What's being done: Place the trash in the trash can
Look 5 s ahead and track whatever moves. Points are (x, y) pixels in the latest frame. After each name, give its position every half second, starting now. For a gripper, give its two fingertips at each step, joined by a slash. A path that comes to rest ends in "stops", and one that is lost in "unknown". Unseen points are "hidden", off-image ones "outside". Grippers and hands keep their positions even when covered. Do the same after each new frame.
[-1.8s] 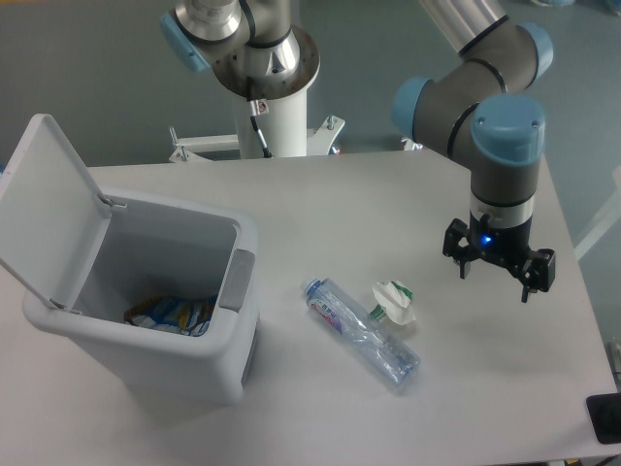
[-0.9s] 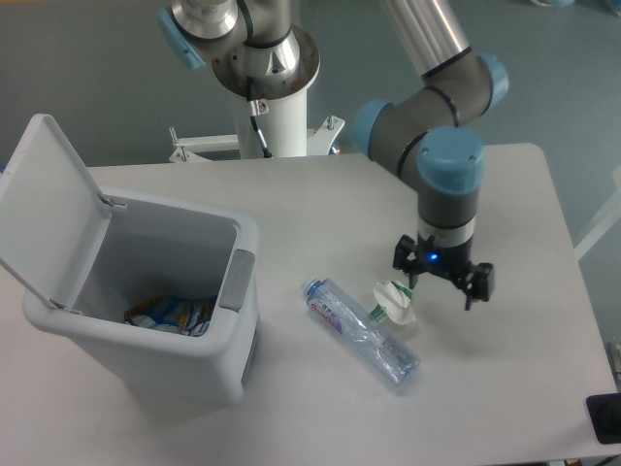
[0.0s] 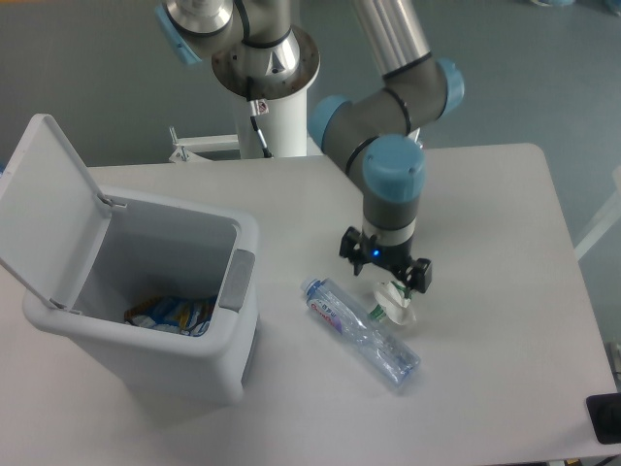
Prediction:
crumpled white and green wrapper: (394, 302) (390, 305) (394, 308) (401, 331) (387, 341) (290, 303) (205, 289) (177, 305) (166, 301) stops
gripper: (413, 285)/(367, 265) (378, 299)/(378, 299) (400, 302)/(400, 302) (418, 306)/(418, 306) (400, 339)/(400, 339) (323, 293)/(323, 293) (191, 244)/(179, 238) (233, 253)/(161, 221) (430, 310)/(367, 300) (473, 325)/(418, 329) (450, 332)/(398, 342)

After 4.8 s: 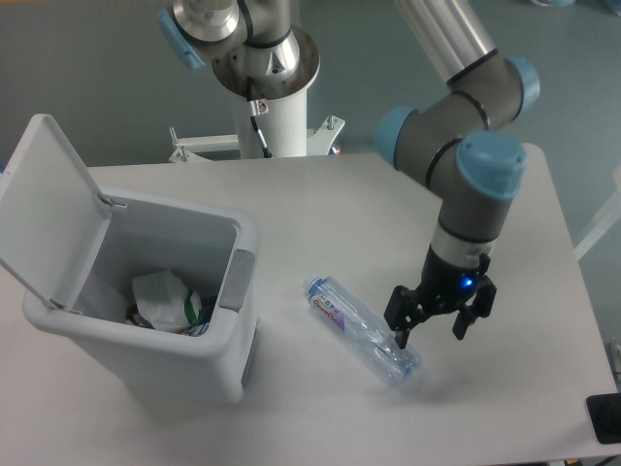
clear plastic bottle: (364, 332) (364, 332) (367, 327) (375, 315) (377, 319) (370, 339) (341, 352) (297, 350) (228, 318) (189, 299) (191, 312)
gripper: (461, 333)/(407, 342) (437, 331)/(386, 344) (432, 347)/(384, 365) (420, 352)/(390, 363) (417, 357)/(395, 366) (439, 391)/(414, 401) (423, 405)/(390, 407) (333, 395)/(289, 385) (240, 373)/(193, 358) (227, 347)/(140, 313) (336, 361)/(255, 338)

